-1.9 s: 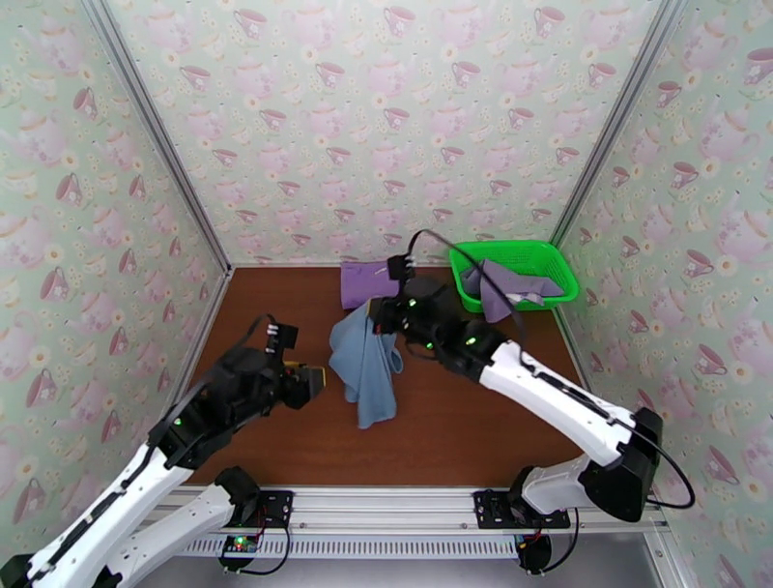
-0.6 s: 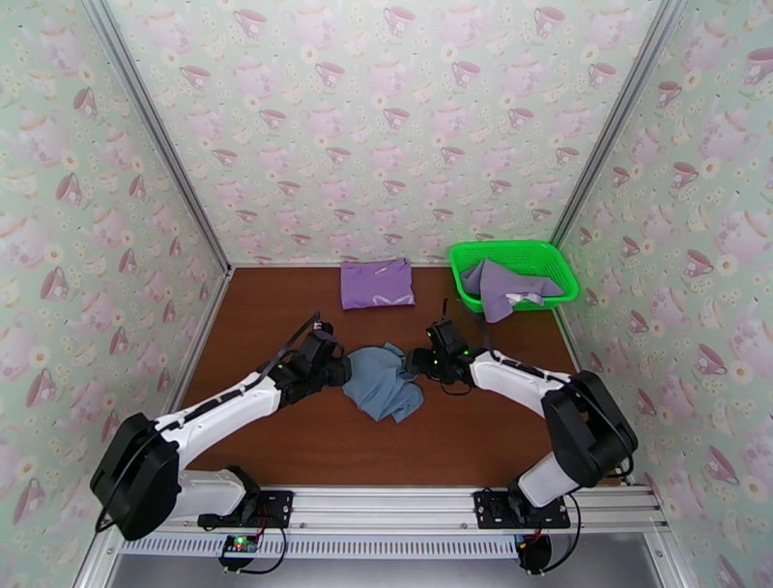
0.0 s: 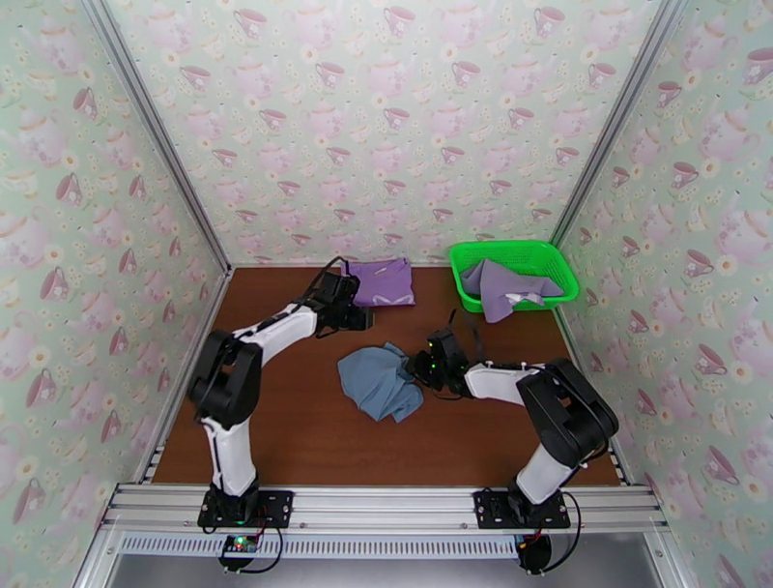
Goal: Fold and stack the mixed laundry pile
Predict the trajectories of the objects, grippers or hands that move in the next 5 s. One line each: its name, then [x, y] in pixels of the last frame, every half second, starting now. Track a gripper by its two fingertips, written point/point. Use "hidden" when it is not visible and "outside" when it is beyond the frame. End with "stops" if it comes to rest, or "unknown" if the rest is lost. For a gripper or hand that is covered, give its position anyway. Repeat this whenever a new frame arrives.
blue tank top: [380, 381] [380, 382] [390, 382] [402, 382] [429, 379] [426, 392] [428, 397] [429, 398] [429, 398] [425, 399] [423, 376]
left gripper: [373, 319]/[371, 313] [391, 351]/[400, 347] [396, 347]/[400, 343] [399, 337]/[399, 333] [393, 298]/[391, 292] [426, 330]/[431, 324] [446, 369]/[455, 363] [457, 379]/[467, 372] [458, 379]/[463, 376] [452, 381]/[456, 378] [430, 336]/[432, 333]
right gripper: [406, 369]/[407, 363] [415, 364]/[417, 361] [436, 367]/[437, 363] [453, 363]/[455, 360] [458, 330]/[460, 327] [459, 392]/[460, 388] [464, 422]/[465, 419] [465, 427]/[466, 424] [464, 426]/[465, 422] [465, 423]/[466, 419] [470, 391]/[471, 387]

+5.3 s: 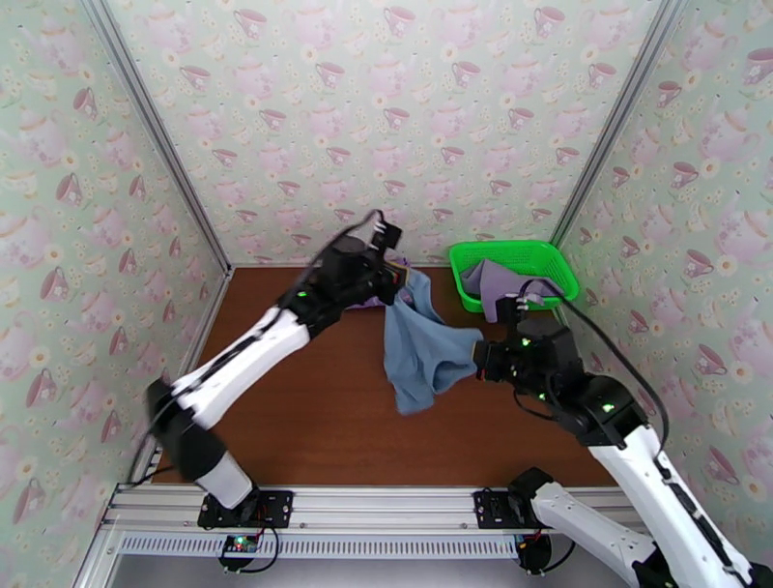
blue tank top: [424, 346] [381, 320] [321, 357] [351, 396] [356, 403] [356, 403] [353, 402] [353, 401] [347, 387] [334, 353] [317, 304]
left gripper: [407, 277]/[406, 273] [342, 256]/[339, 252] [288, 273]/[285, 269] [335, 378]/[332, 373] [355, 390]/[350, 382] [361, 414]/[354, 408] [353, 405]/[339, 407] [346, 418]/[332, 417] [317, 377]/[312, 377] [276, 274]/[271, 274] [205, 208]/[201, 208]
right gripper: [475, 352]/[476, 348] [444, 288]/[446, 284] [385, 279]/[387, 275] [414, 376]/[415, 372] [426, 397]/[428, 392] [426, 397]/[428, 392] [426, 396]/[428, 391] [427, 395]/[428, 390] [425, 377]/[427, 372] [419, 334]/[421, 329] [384, 265]/[387, 261]

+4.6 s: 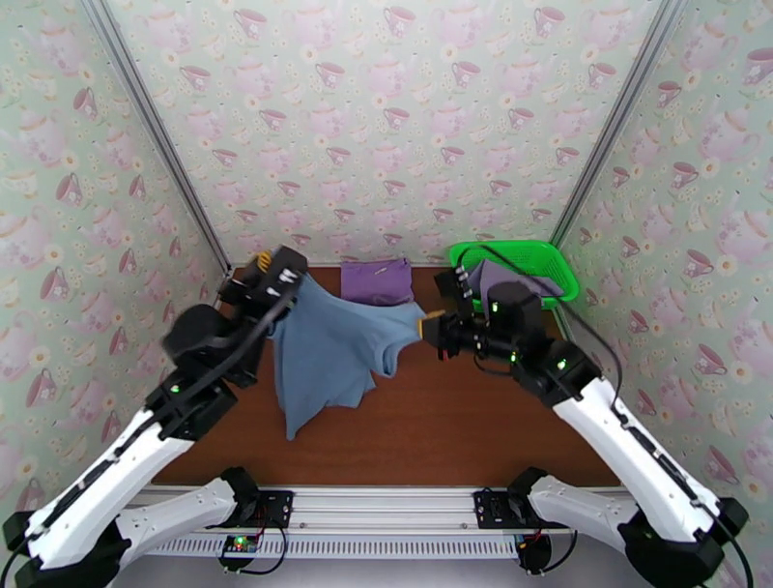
blue tank top: [331, 346] [314, 294] [167, 334] [228, 387] [339, 412] [379, 411] [385, 402] [383, 386] [382, 373] stops
left gripper: [268, 254]/[263, 254] [190, 196]/[185, 196] [75, 185]/[68, 181] [207, 272]/[201, 270] [371, 331]/[366, 331] [410, 308]/[401, 309] [391, 284]/[378, 285] [364, 316]/[352, 316] [340, 348]/[330, 347] [332, 374]/[324, 373] [323, 401]/[319, 400]
right gripper: [418, 325]/[420, 321] [376, 250]/[378, 246] [230, 356]/[232, 351] [283, 400]/[285, 395] [408, 411]/[409, 407] [462, 410]/[463, 407] [467, 410]/[469, 406] [467, 407]/[469, 404] [467, 405]/[468, 401] [464, 404]/[465, 400] [461, 403]/[462, 399]

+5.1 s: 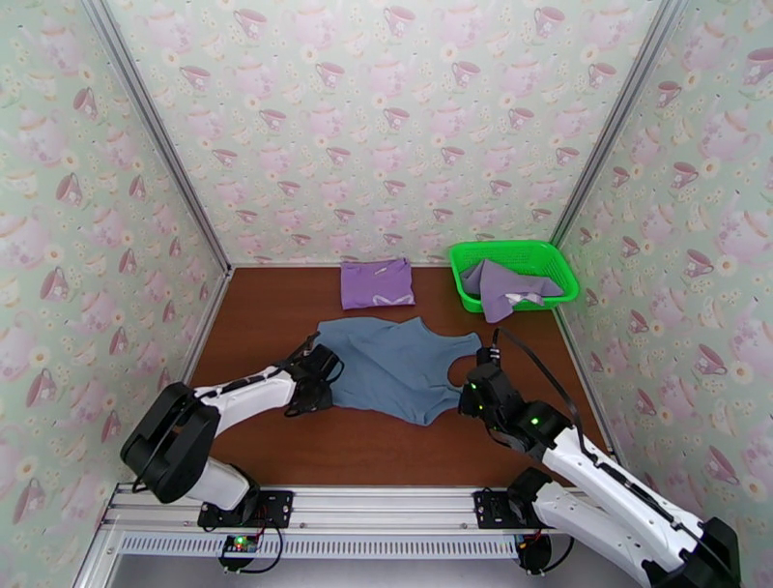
blue tank top: [385, 369] [397, 359] stops
left gripper: [321, 407]/[318, 405] [336, 348]/[332, 347] [360, 338]/[356, 335] [353, 341]/[349, 338] [347, 345]/[341, 341] [361, 339]/[356, 336] [383, 329]/[379, 327] [380, 330]/[373, 328] [370, 335]/[357, 335] [367, 333]/[360, 333] [367, 326]/[364, 326]

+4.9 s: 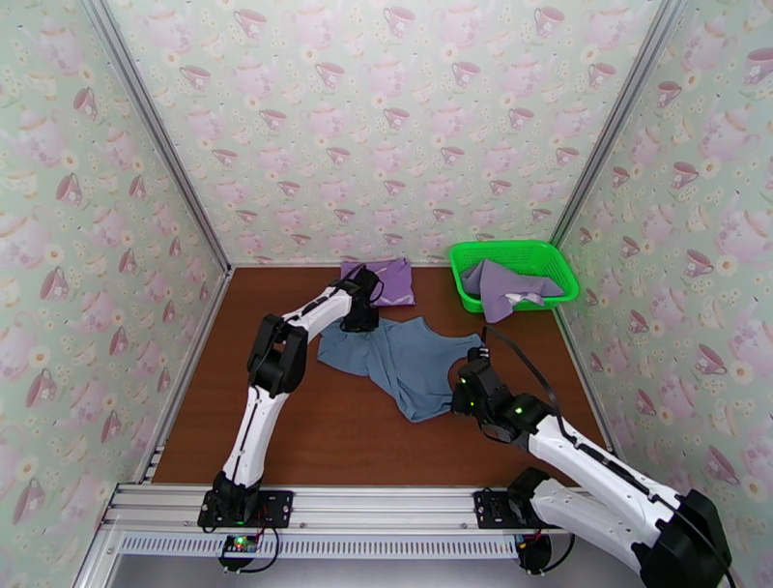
blue tank top: [402, 362] [400, 353] [384, 339] [379, 294] [373, 267] [368, 305] [363, 343] [359, 374] stops
left gripper: [367, 332]/[364, 332] [367, 305]/[364, 305] [302, 306]/[301, 302] [293, 261]/[292, 257] [285, 238]/[284, 234] [281, 303]/[279, 299] [276, 368]/[274, 364] [274, 421]/[271, 418] [277, 427]/[274, 425] stops
right gripper: [453, 403]/[454, 399] [452, 403]/[453, 399] [499, 351]/[500, 347] [489, 281]/[490, 277] [479, 237]/[480, 234] [470, 299]/[471, 295] [461, 361]/[462, 357] [449, 410]/[450, 405] [416, 416]/[417, 405] [367, 448]/[367, 438] [364, 444]/[367, 434]

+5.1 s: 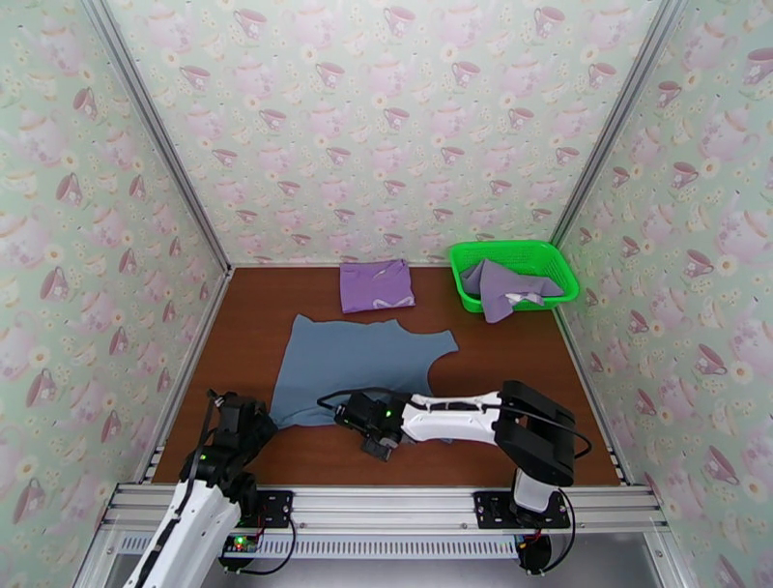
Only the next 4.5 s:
left gripper: [277, 427]/[274, 425] [278, 432]/[276, 430] [280, 437]/[277, 435] [280, 438]/[278, 436] [286, 414]/[284, 411] [294, 390]/[291, 387] [300, 368]/[301, 361] [302, 334]/[307, 326] [303, 324]/[311, 316] [306, 323]/[312, 319]
right gripper: [364, 443]/[367, 433] [368, 446]/[370, 439] [372, 449]/[373, 444] [376, 446]/[377, 443] [383, 425]/[385, 421] [389, 411]/[390, 408] [391, 388]/[388, 379] [395, 352]/[393, 342] [393, 334]/[391, 324] [390, 331]/[389, 324]

